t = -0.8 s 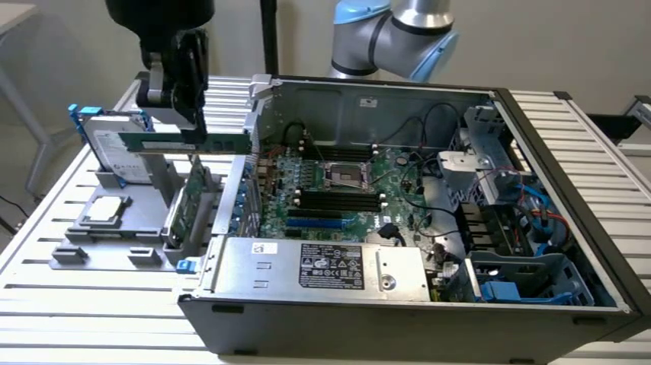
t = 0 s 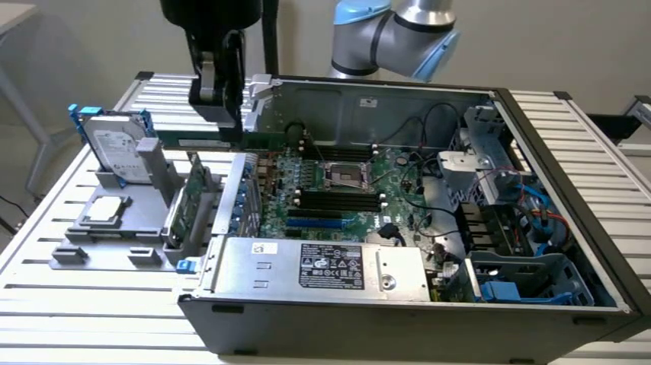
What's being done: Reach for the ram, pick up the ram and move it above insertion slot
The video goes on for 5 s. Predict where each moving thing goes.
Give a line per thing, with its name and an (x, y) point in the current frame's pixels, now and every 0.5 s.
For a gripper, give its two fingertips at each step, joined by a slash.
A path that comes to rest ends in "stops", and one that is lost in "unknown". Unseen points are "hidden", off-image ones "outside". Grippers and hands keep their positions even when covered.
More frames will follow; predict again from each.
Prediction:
green RAM stick: (221, 141) (243, 139) (261, 136) (277, 133) (294, 131) (303, 126) (312, 121) (321, 116) (328, 112) (333, 110) (338, 110)
gripper: (250, 140)/(250, 142) (271, 139)/(271, 140) (289, 137)/(289, 138) (304, 134)/(304, 135) (319, 131)/(319, 133) (328, 127)/(328, 128) (336, 122)/(336, 123) (343, 117)/(343, 118) (349, 113)/(349, 114) (353, 112)/(354, 113) (357, 112)/(357, 113)

